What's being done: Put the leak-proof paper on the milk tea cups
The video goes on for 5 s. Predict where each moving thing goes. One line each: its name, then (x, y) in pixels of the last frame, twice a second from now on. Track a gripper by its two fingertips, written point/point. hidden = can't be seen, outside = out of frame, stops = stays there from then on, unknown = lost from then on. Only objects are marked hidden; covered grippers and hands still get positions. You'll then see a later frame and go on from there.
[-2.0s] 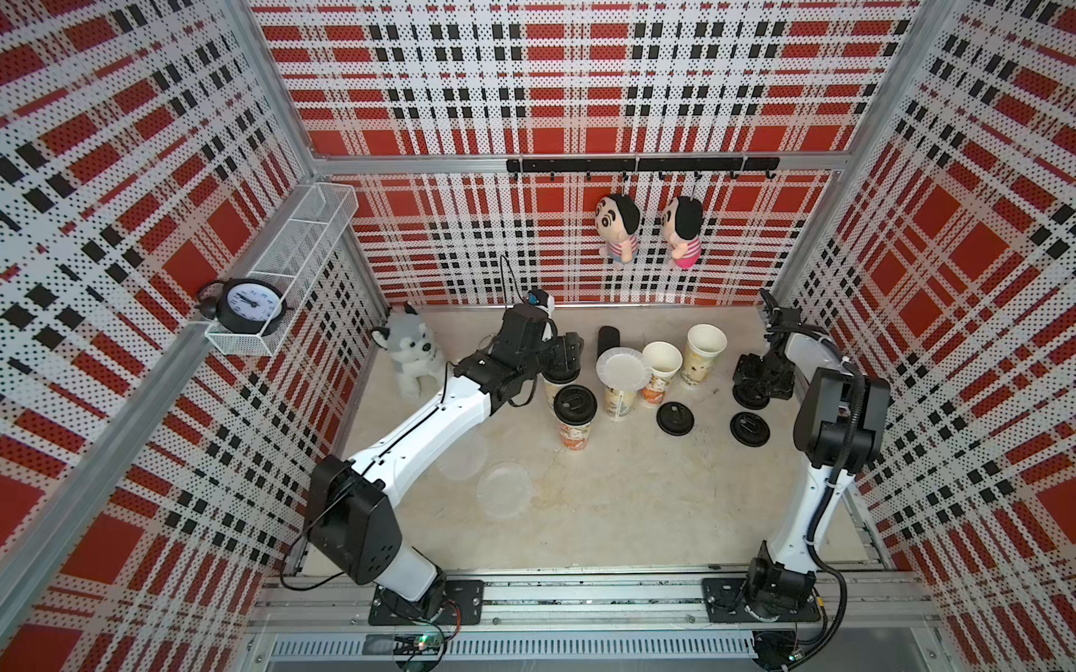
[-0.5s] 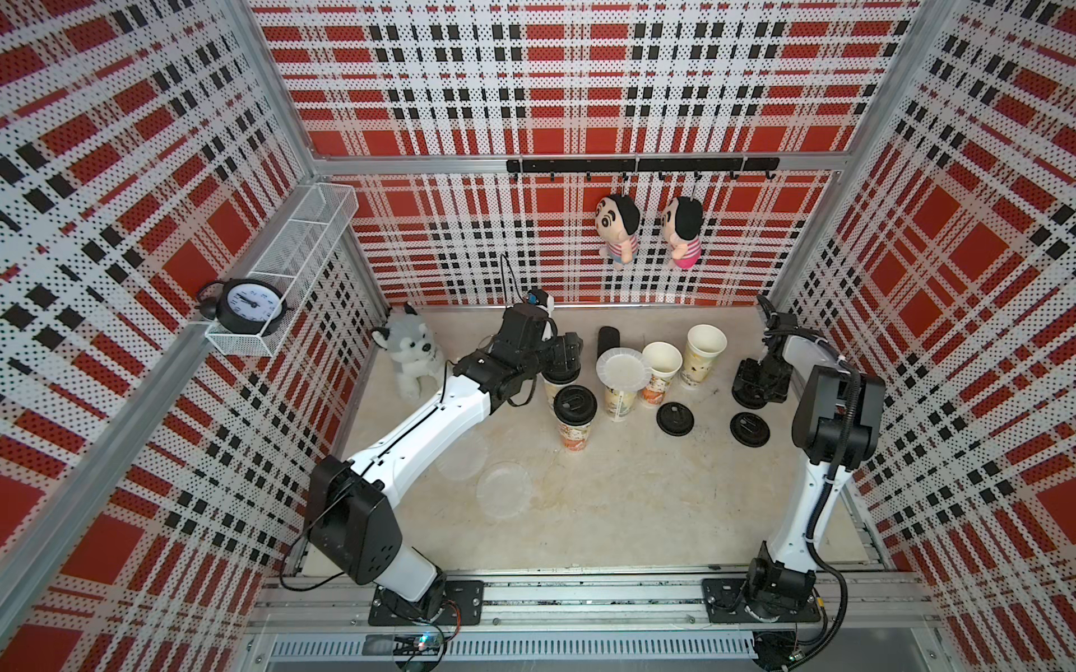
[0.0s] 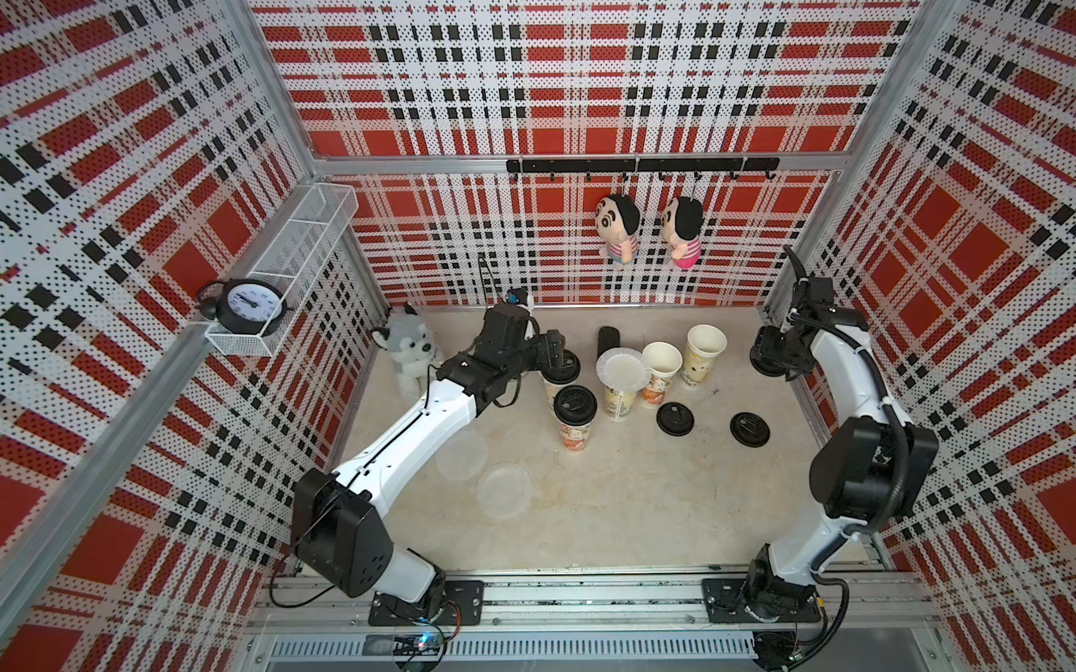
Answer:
black cup lid: (768, 360) (649, 329) (627, 360) (624, 364) stops
robot's left gripper: (531, 342)/(564, 340) (525, 346)/(558, 344) (522, 347)/(555, 344) (520, 347)/(553, 344) (519, 348)/(552, 345) (518, 349)/(550, 345) (518, 350)/(550, 347) (548, 327)/(581, 329) (592, 339)/(623, 350) stops
robot's right gripper: (754, 352)/(785, 363) (642, 335)/(674, 329) (617, 363)/(646, 353) (614, 369)/(643, 358) (613, 370)/(641, 360) (611, 372)/(641, 361) (610, 372)/(643, 360) (617, 357)/(654, 348) (669, 365)/(705, 369) stops

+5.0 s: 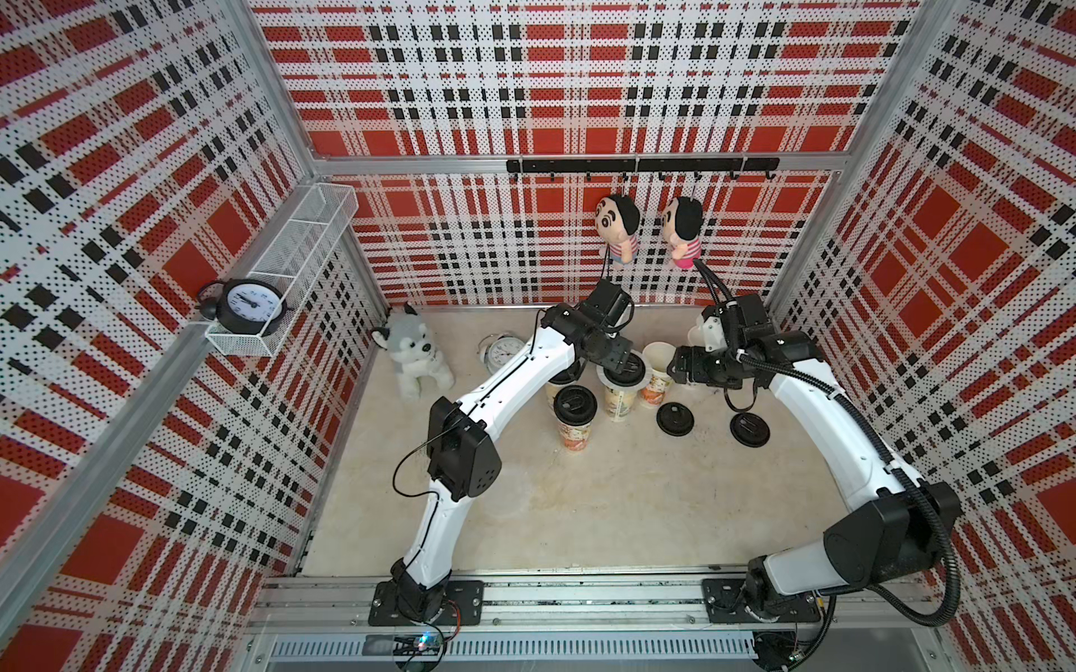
robot's right gripper: (669, 369)/(705, 374) (668, 373)/(703, 378) (659, 371)/(686, 376) (645, 372)/(667, 376) (641, 373)/(662, 377) (641, 375)/(661, 381) (639, 379)/(658, 386) (638, 377)/(657, 385) (630, 366)/(650, 373) stops

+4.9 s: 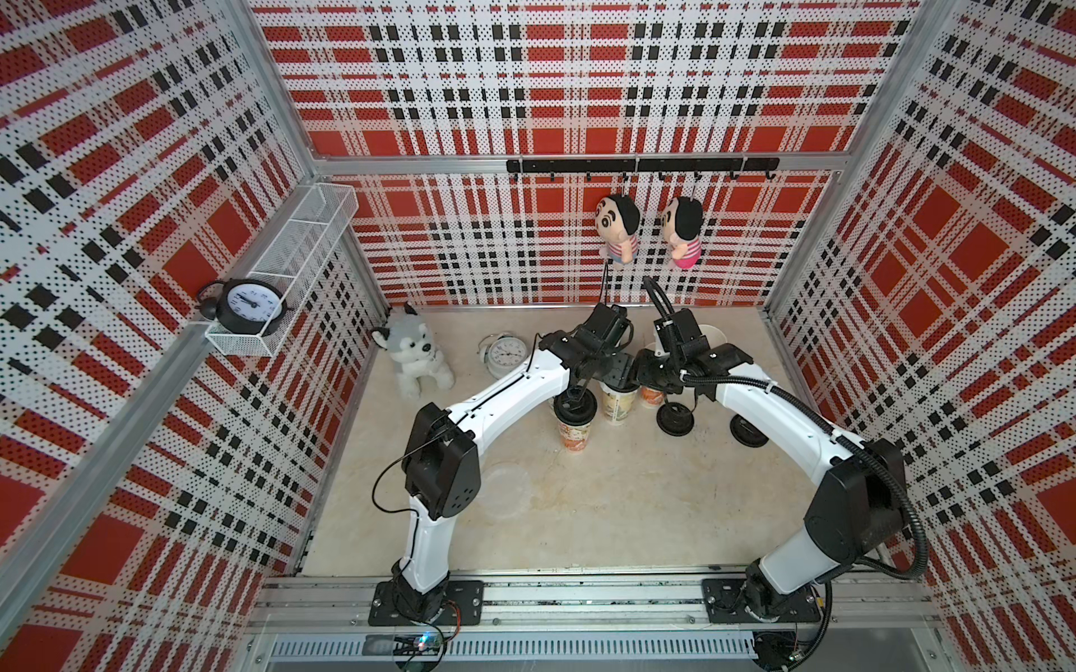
robot's left gripper: (596, 359)/(624, 369) (601, 360)/(617, 367) (602, 360)/(616, 365) (587, 350)/(596, 352) (599, 357)/(608, 359) stops

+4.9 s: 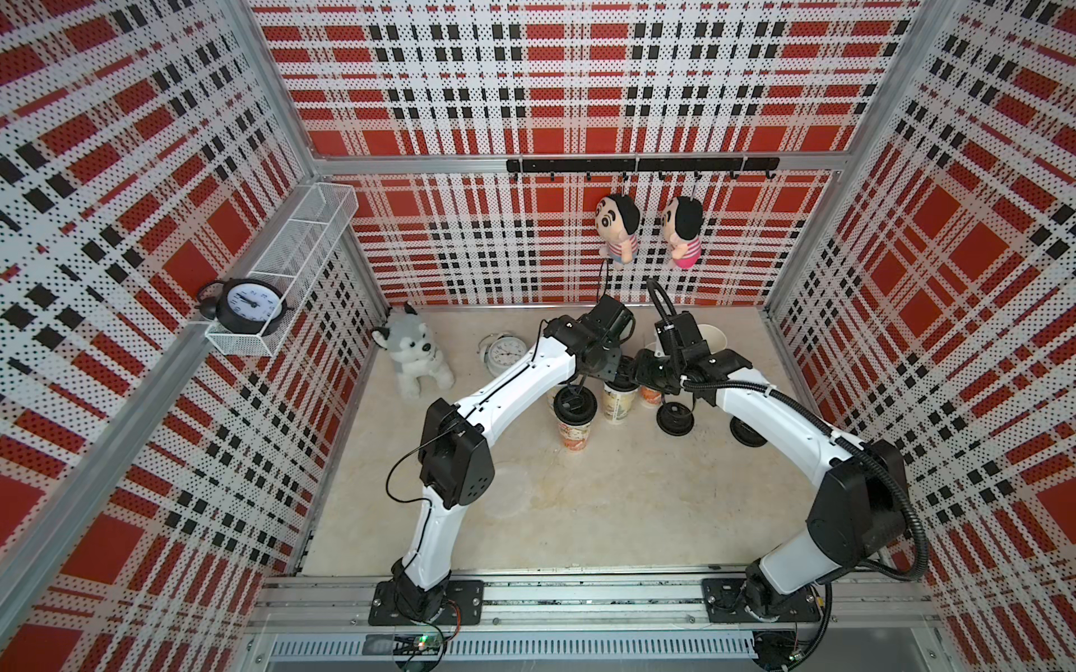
round translucent leak-proof paper: hidden hidden (461, 454) (461, 454) (461, 454) (461, 454) (461, 454) (461, 454) (459, 450) (466, 412) (484, 374)
robot's left gripper: (594, 364)/(608, 368) (598, 342)/(615, 346) (596, 345)/(612, 349) (557, 338)/(579, 340) (451, 440)/(471, 431) (439, 466)/(457, 451) (439, 475)/(455, 462) (437, 475)/(451, 464) (441, 464)/(446, 461) (451, 446)/(452, 445) (470, 363)/(471, 363)
robot's right gripper: (627, 370)/(642, 376) (625, 370)/(642, 376) (624, 369)/(650, 378) (627, 357)/(659, 366) (648, 356)/(683, 362) (650, 372)/(685, 376) (654, 377)/(688, 381) (657, 375)/(690, 380) (659, 375)/(692, 380) (670, 373)/(703, 380) (674, 362)/(714, 372)

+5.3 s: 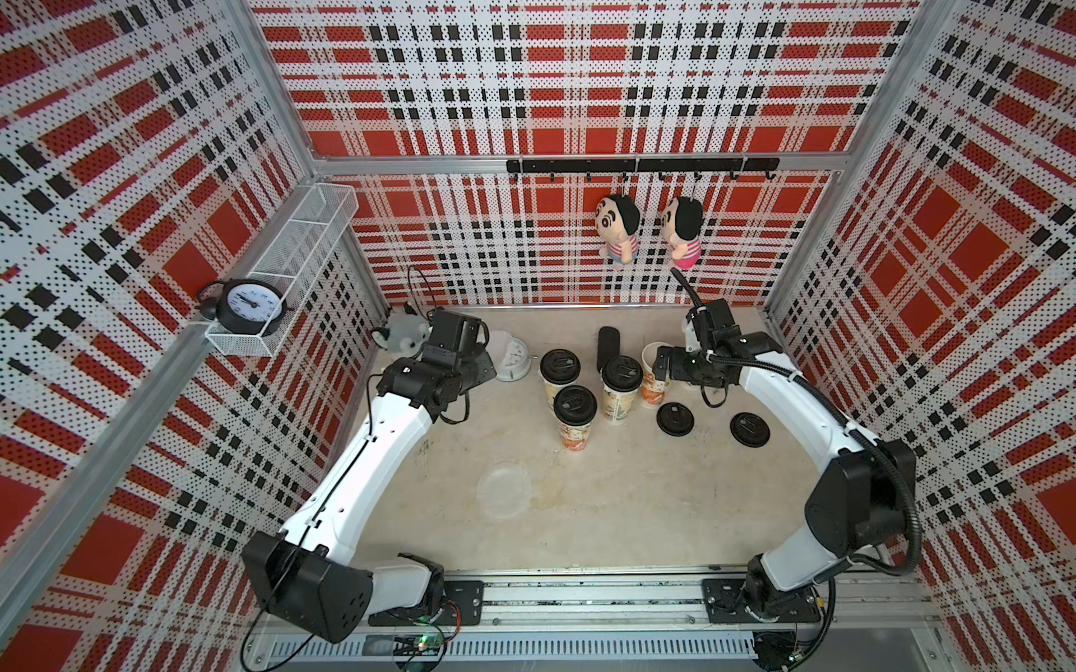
round translucent leak-proof paper: (494, 354) (499, 354) (501, 354) (503, 354) (505, 354) (517, 354) (533, 350) (577, 365) (636, 399) (648, 427) (643, 429)
printed milk tea cup: (659, 371) (658, 371) (657, 371) (659, 380) (662, 390) (642, 426) (630, 444) stops
robot's left gripper: (475, 365)/(476, 365) (480, 364)/(481, 364) (483, 365)/(483, 364) (483, 366)/(484, 365) (486, 366)/(487, 365) (501, 362)/(501, 362) (512, 360)/(512, 360) (552, 359)/(553, 359) (614, 399)/(615, 400) (623, 421)/(624, 421) (619, 419)/(619, 419)
robot's right gripper: (655, 368)/(695, 374) (643, 358)/(682, 362) (640, 358)/(677, 361) (644, 360)/(677, 363) (658, 372)/(693, 374) (627, 423)/(663, 419) (609, 436)/(650, 431) (621, 415)/(668, 414) (695, 386)/(742, 399) (692, 394)/(738, 406) (692, 397)/(738, 409)

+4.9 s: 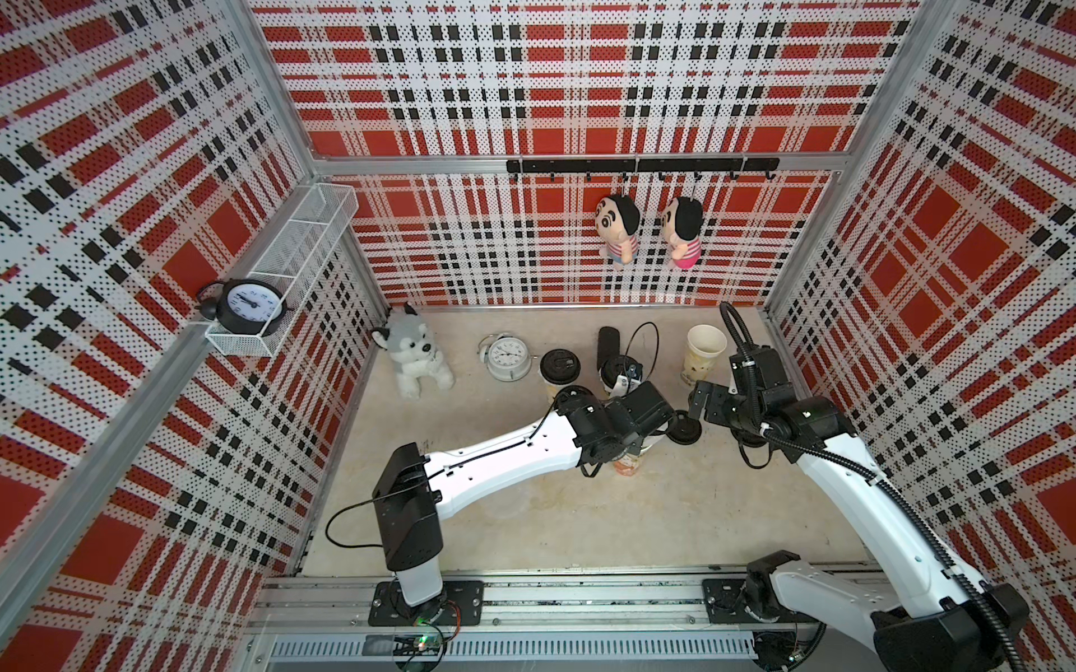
black cup lid: (683, 427) (683, 427) (683, 427) (683, 427) (683, 427) (683, 427) (683, 427) (684, 428) (690, 406) (677, 390) (649, 413)
robot's left gripper: (619, 419)/(620, 419) (616, 424)/(621, 426) (611, 422)/(622, 425) (608, 409)/(626, 414) (578, 379)/(614, 384) (536, 363)/(573, 362) (533, 364)/(569, 363) stops
robot's right gripper: (692, 397)/(737, 409) (691, 398)/(737, 410) (691, 397)/(736, 410) (682, 412)/(725, 424) (683, 419)/(726, 432) (673, 417)/(709, 427) (668, 418)/(702, 426) (671, 421)/(701, 428) (684, 406)/(714, 413) (660, 384)/(693, 380) (630, 423)/(661, 410)

